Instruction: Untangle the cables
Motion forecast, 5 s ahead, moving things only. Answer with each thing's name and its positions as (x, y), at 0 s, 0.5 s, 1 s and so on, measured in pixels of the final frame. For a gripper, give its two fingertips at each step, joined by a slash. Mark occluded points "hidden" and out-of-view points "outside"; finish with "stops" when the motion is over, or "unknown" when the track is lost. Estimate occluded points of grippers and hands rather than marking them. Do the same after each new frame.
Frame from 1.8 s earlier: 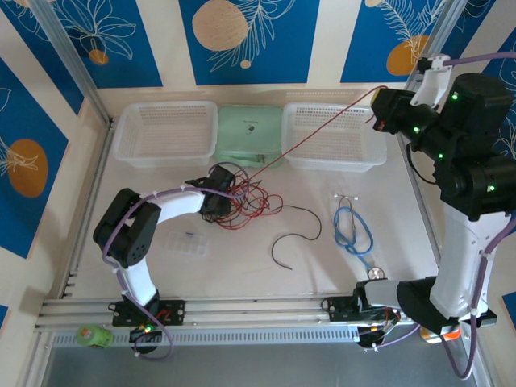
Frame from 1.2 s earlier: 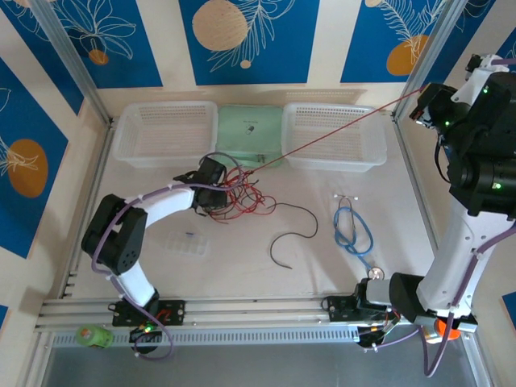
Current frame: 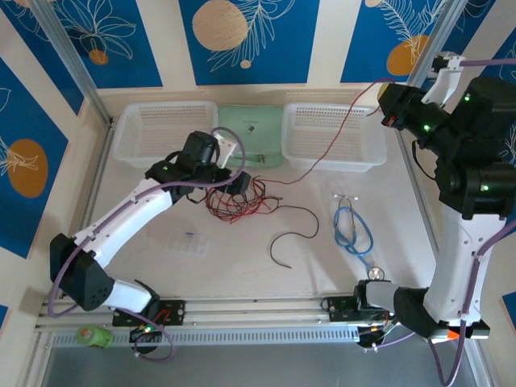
red cable: (328, 151) (332, 140) (328, 137) (293, 165) (287, 170) (289, 170) (290, 169) (288, 193) (286, 210) (287, 208) (288, 205)
red cable: (237, 201) (241, 203) (246, 202) (259, 195) (260, 197) (259, 202) (258, 206) (257, 206) (257, 204) (258, 202) (258, 199)
tangle of red and black cables: (238, 199) (244, 201) (251, 202) (264, 194) (266, 197) (266, 202) (265, 207) (264, 207) (263, 205) (265, 202) (266, 199)
robot's left gripper: (219, 166)/(245, 179) (264, 169)/(283, 190) (270, 158)/(270, 159) (270, 133)/(270, 133) (268, 138)/(269, 138) (268, 140)/(269, 140) (268, 139)/(269, 139) (264, 140)/(264, 140) (208, 153)/(239, 161) (233, 185)/(251, 189) (244, 187)/(264, 191)
robot's right gripper: (386, 86)/(386, 86) (417, 61)/(417, 61) (414, 68)/(414, 68) (340, 136)/(340, 136) (283, 167)/(284, 167) (257, 173)/(260, 171) (253, 177)/(262, 171) (254, 170)/(254, 170) (258, 163)/(258, 163) (264, 154)/(264, 154) (265, 155)/(265, 155)

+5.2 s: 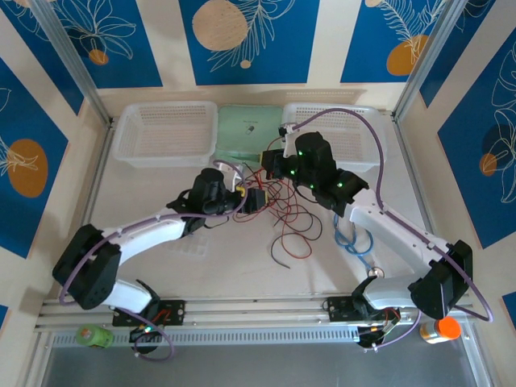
red cable: (288, 204) (294, 200) (304, 195) (321, 181) (344, 133) (353, 81) (349, 72) (345, 82) (347, 106) (348, 131) (352, 138)
red cable: (259, 198) (254, 194) (249, 196) (247, 211) stops
tangle of red and black cables: (267, 198) (262, 198) (257, 200) (251, 208) stops
robot's left gripper: (247, 192)/(266, 195) (255, 185)/(256, 185) (231, 186)/(236, 186) (214, 199)/(226, 199) (212, 214)/(221, 213) (208, 213)/(233, 212) (218, 206)/(243, 207) stops
robot's right gripper: (264, 155)/(264, 155) (269, 158)/(269, 158) (315, 149)/(315, 150) (326, 144)/(326, 144) (350, 76)/(351, 76) outside (338, 26)/(338, 26) outside outside (373, 49)/(373, 49) (336, 118)/(336, 119)

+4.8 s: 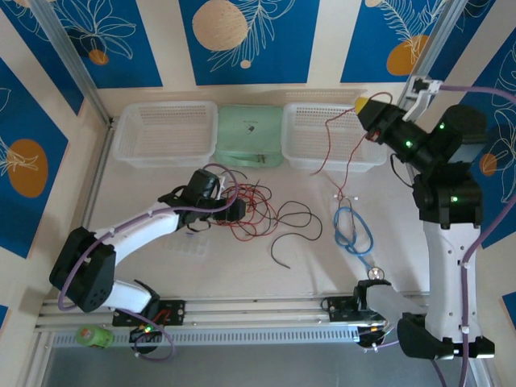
red cable: (348, 145) (356, 128) (364, 112) (360, 88) (348, 59) (330, 91) (334, 112) (334, 134) (335, 136) stops
robot's left gripper: (217, 208)/(242, 210) (215, 203)/(240, 205) (214, 202)/(240, 204) (214, 202)/(240, 204) (215, 206)/(241, 208) (217, 206)/(241, 209) (217, 206)/(242, 208) (217, 205)/(242, 207) (217, 200)/(242, 202) (216, 193)/(242, 195) (210, 196)/(236, 199)
robot's right gripper: (360, 100)/(360, 100) (321, 122)/(321, 122) (366, 48)/(366, 47) outside outside (332, 62)/(332, 62) (333, 76)/(333, 76) (333, 85)/(333, 85) (332, 123)/(332, 123) (333, 137)/(343, 141) (329, 127)/(351, 134)

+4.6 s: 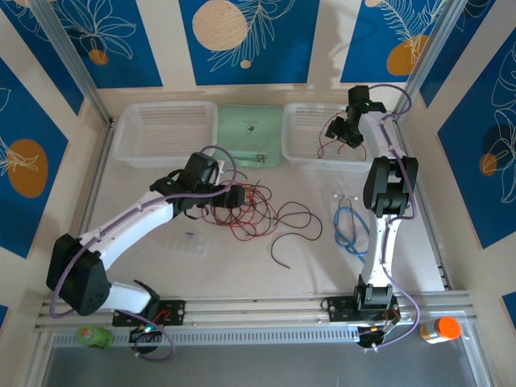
red cable: (247, 211) (247, 211) (247, 211) (246, 204) (245, 192) (244, 163) (244, 162) (244, 160) (246, 160) (249, 160) (250, 155)
tangle of red and black cables: (250, 208) (250, 208) (249, 208) (249, 203) (249, 195) (245, 187) (240, 194) (236, 200) (241, 204) (254, 205) (266, 205)
robot's left gripper: (214, 194)/(241, 196) (207, 196)/(231, 198) (213, 181)/(230, 185) (217, 179)/(232, 184) (228, 177)/(228, 177) (225, 144)/(225, 144) (227, 145)/(228, 145) (227, 137)/(228, 137) (228, 135)/(229, 135) (223, 130)/(223, 130) (216, 123)/(216, 123)
robot's right gripper: (331, 138)/(345, 143) (327, 135)/(349, 140) (318, 176)/(333, 179) (320, 177)/(333, 180) (320, 178)/(333, 181) (281, 189)/(294, 188) (267, 191)/(283, 190) (255, 207)/(270, 200) (250, 186)/(255, 185) (271, 192)/(272, 192) (296, 194)/(309, 198)

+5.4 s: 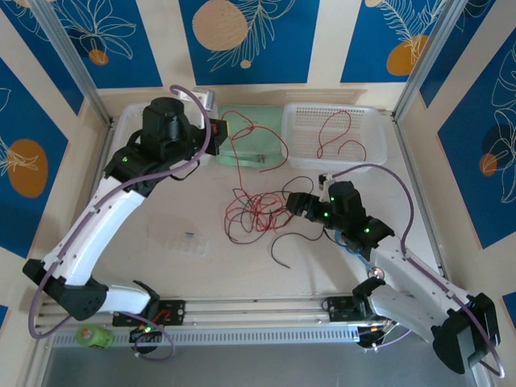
red cable: (248, 152) (252, 142) (254, 141) (254, 139) (253, 136) (237, 127) (208, 120) (206, 121) (217, 122) (217, 122) (221, 128)
tangle of red and black cables: (260, 211) (252, 202) (248, 199) (248, 198) (250, 197) (270, 199) (250, 196) (231, 195) (230, 197) (236, 198) (245, 205)
robot's left gripper: (225, 123)/(225, 123) (230, 110)/(230, 110) (234, 111)/(235, 111) (241, 112)/(241, 112) (237, 108)/(237, 108) (202, 92)/(203, 92) (159, 72)/(159, 72) (173, 79)/(174, 79) (193, 85)/(193, 85) (185, 83)/(185, 83) (190, 100)/(190, 100)
robot's right gripper: (289, 199)/(306, 203) (255, 210)/(277, 214) (245, 206)/(269, 216) (232, 194)/(254, 208) (237, 188)/(253, 200) (288, 202)/(292, 205) (293, 219)/(298, 222) (262, 191)/(279, 196) (205, 175)/(223, 163) (220, 169)/(225, 167) (221, 150)/(240, 141)

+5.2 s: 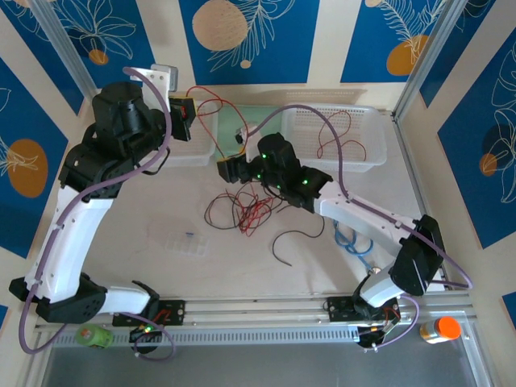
red cable: (223, 131) (225, 130) (232, 138) (244, 153) (248, 169) (252, 180) (255, 182) (258, 185) (260, 187) (263, 186) (270, 184)
tangle of red and black cables: (248, 208) (248, 209) (249, 210) (252, 212) (254, 208) (252, 216) (251, 219) (252, 221) (252, 219) (253, 217) (256, 214)
robot's left gripper: (191, 100)/(191, 100) (190, 94)/(191, 94) (194, 94)/(194, 94) (223, 122)/(223, 122) (242, 151)/(242, 151) (245, 163)/(245, 163) (245, 167)/(245, 167) (251, 175)/(251, 175) (252, 177)/(252, 177) (252, 180)/(252, 181) (229, 170)/(250, 184)
robot's right gripper: (222, 161)/(241, 150) (234, 182)/(248, 175) (245, 173)/(245, 173) (248, 168)/(248, 168) (253, 161)/(253, 161) (255, 169)/(255, 169) (265, 176)/(267, 176) (260, 179)/(269, 175) (261, 176)/(270, 172) (268, 167)/(269, 167) (295, 154)/(296, 154)

